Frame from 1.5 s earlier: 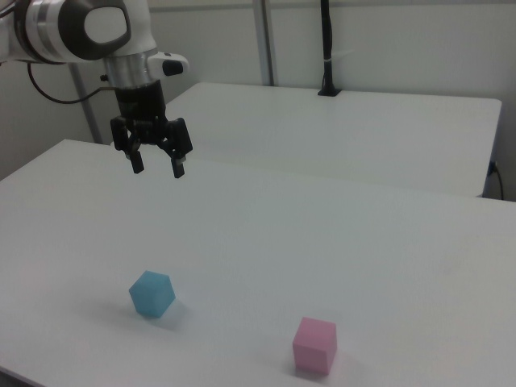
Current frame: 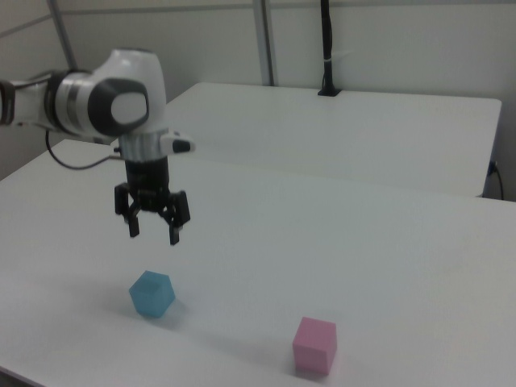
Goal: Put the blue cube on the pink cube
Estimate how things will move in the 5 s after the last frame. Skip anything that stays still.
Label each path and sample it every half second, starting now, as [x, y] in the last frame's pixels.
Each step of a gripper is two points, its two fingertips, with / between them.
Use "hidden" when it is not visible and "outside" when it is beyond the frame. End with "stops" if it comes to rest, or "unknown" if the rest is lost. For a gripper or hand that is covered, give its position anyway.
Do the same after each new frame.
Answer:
blue cube: [152, 294] [152, 294] [152, 294] [173, 292] [221, 287] [270, 282] [302, 296] [322, 325] [320, 321] [315, 314] [310, 307]
pink cube: [314, 345] [314, 345] [314, 345] [314, 345] [314, 345] [314, 345] [314, 345] [314, 345] [311, 340] [309, 335] [309, 335]
gripper: [174, 244]/[137, 238] [167, 265]/[131, 260] [170, 284]/[134, 282] [165, 298]/[143, 297] [212, 246]/[187, 244] [280, 273]/[251, 269] [328, 317]/[298, 314] [342, 338]/[310, 336] [336, 331]/[305, 327] [336, 327]/[305, 323] [325, 317]/[296, 313]

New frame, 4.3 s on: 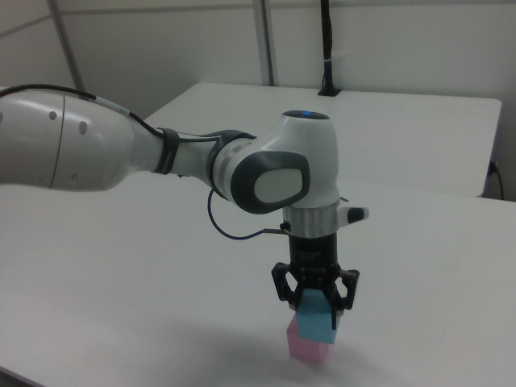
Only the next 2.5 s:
blue cube: [317, 316] [312, 309] [307, 306] [303, 304] stops
gripper: [335, 328]/[304, 323] [330, 322]/[300, 317] [319, 313]/[290, 309] [323, 319]/[275, 312] [302, 255]/[259, 246] [223, 183]/[183, 175]

